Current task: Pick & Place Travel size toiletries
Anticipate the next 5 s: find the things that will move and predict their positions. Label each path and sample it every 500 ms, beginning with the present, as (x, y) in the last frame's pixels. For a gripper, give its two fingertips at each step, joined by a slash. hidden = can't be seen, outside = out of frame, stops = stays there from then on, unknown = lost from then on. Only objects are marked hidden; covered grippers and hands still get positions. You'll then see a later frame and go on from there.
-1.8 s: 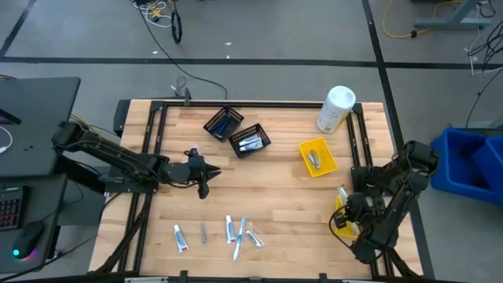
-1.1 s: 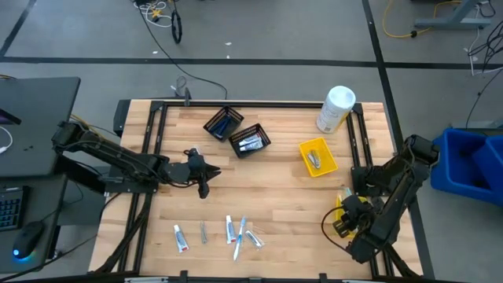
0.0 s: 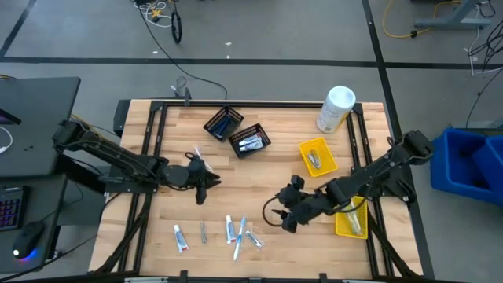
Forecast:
robot's left gripper: (220, 177)/(221, 181) (216, 180)/(218, 188) (214, 178)/(216, 185) (214, 180)/(215, 189) (210, 203)/(209, 213) (182, 239)/(179, 249) (178, 232)/(174, 241) (181, 228)/(176, 237) (177, 225)/(184, 232) (174, 231)/(184, 234) (176, 234)/(185, 235)
robot's right gripper: (273, 210)/(276, 195) (264, 207)/(265, 193) (262, 207)/(264, 194) (261, 204)/(263, 190) (261, 203)/(263, 191) (264, 210)/(265, 199) (264, 210)/(264, 200) stops

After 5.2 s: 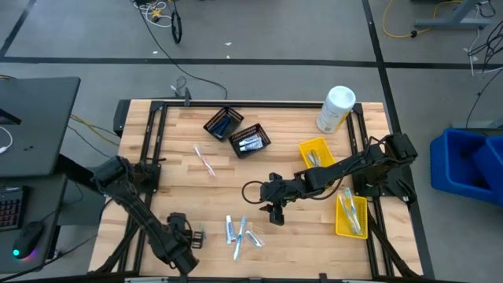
white and blue toothpaste tube: hidden hidden hidden (198, 222) (220, 189) (248, 151) hidden hidden (249, 141) stops
robot's left gripper: (175, 235)/(183, 236) (180, 234)/(188, 235) (184, 233)/(189, 235) (195, 226)/(197, 227) (220, 192)/(221, 193) (245, 159)/(245, 161) (247, 138)/(248, 140) (244, 138)/(246, 142) (242, 140)/(245, 145) (225, 145)/(228, 150) (205, 156)/(209, 159)
robot's right gripper: (261, 210)/(261, 201) (260, 210)/(261, 200) (257, 210)/(257, 201) (255, 210)/(255, 200) (262, 211)/(263, 202) (287, 218)/(289, 210) (284, 218)/(287, 208) (282, 217)/(285, 206) (280, 217)/(284, 205) (277, 219)/(281, 205) (273, 220)/(276, 207)

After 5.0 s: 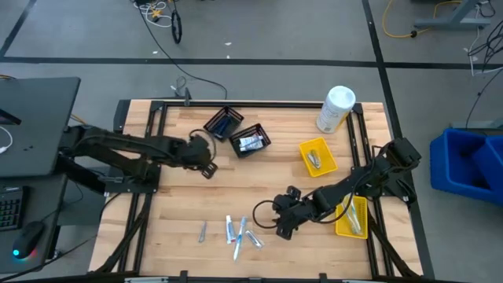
wrapped pink toothbrush: hidden (204, 160) (204, 160) hidden hidden hidden hidden hidden (238, 189) stops
robot's left gripper: (205, 156)/(209, 159) (197, 162)/(201, 165) (198, 158)/(206, 160) (200, 163)/(209, 163) (202, 163)/(209, 164) (206, 164)/(209, 166) (208, 165)/(209, 165) (217, 173)/(217, 174) (228, 186)/(229, 187) (238, 193)/(238, 194) (238, 191)/(238, 193)
robot's right gripper: (273, 220)/(276, 207) (263, 214)/(267, 200) (262, 210)/(265, 197) (261, 210)/(264, 198) (262, 210)/(265, 197) (261, 208)/(264, 195) (259, 202)/(263, 189) (258, 200)/(260, 187) (251, 198)/(252, 184) (247, 198)/(246, 186) (247, 193)/(247, 190)

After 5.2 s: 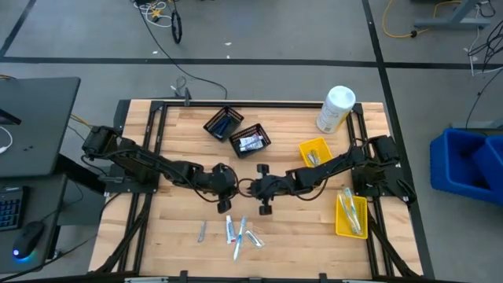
wrapped pink toothbrush: (240, 189) (251, 196) (281, 204) hidden hidden (346, 211) hidden (343, 215) stops
robot's left gripper: (238, 190)/(238, 193) (238, 178)/(240, 184) (237, 176)/(240, 182) (236, 176)/(239, 182) (236, 176)/(239, 181) (236, 176)/(239, 182) (236, 176)/(239, 182) (236, 176)/(239, 182) (236, 176)/(239, 182) (237, 176)/(239, 183) (233, 183)/(235, 189)
robot's right gripper: (247, 192)/(247, 191) (261, 198)/(261, 196) (290, 205)/(290, 204) (329, 212)/(330, 210) (354, 223)/(356, 222) (372, 226)/(372, 225) (373, 224)/(374, 222) (364, 220)/(368, 214) (347, 196)/(349, 188) (316, 183)/(319, 174) (276, 202)/(278, 190)

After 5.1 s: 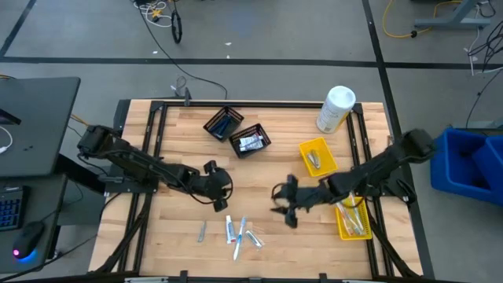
wrapped silver nail clipper: (254, 238) hidden hidden hidden hidden hidden hidden hidden hidden (322, 160) hidden
robot's left gripper: (231, 182)/(233, 188) (225, 180)/(227, 186) (224, 181)/(226, 187) (222, 187)/(224, 193) (222, 190)/(224, 196) (223, 189)/(225, 195) stops
robot's right gripper: (271, 209)/(272, 197) (251, 234)/(253, 222) (248, 238)/(251, 227) (248, 228)/(250, 224) (254, 216)/(255, 212) (292, 163)/(295, 160) (315, 152)/(318, 150) (316, 154)/(321, 152) (313, 159)/(322, 154) (295, 151)/(301, 147) (267, 169)/(269, 162)

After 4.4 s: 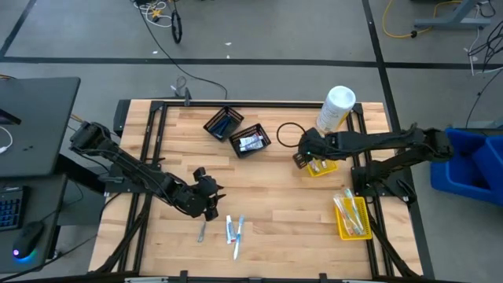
robot's left gripper: (224, 188)/(226, 195) (224, 186)/(226, 192) (224, 186)/(226, 192) (224, 186)/(227, 192) (224, 192)/(226, 198) (220, 201)/(222, 208) (219, 204)/(221, 211) (227, 223)/(225, 231) (231, 223)/(227, 233) (233, 219)/(227, 230) (230, 217)/(224, 228)
robot's right gripper: (302, 151)/(309, 147) (269, 166)/(271, 159) (265, 166)/(266, 158) (261, 189)/(261, 176) (256, 216)/(253, 202) (254, 222)/(252, 208) (253, 221)/(250, 208) (252, 220)/(249, 206) (251, 217)/(249, 203) stops

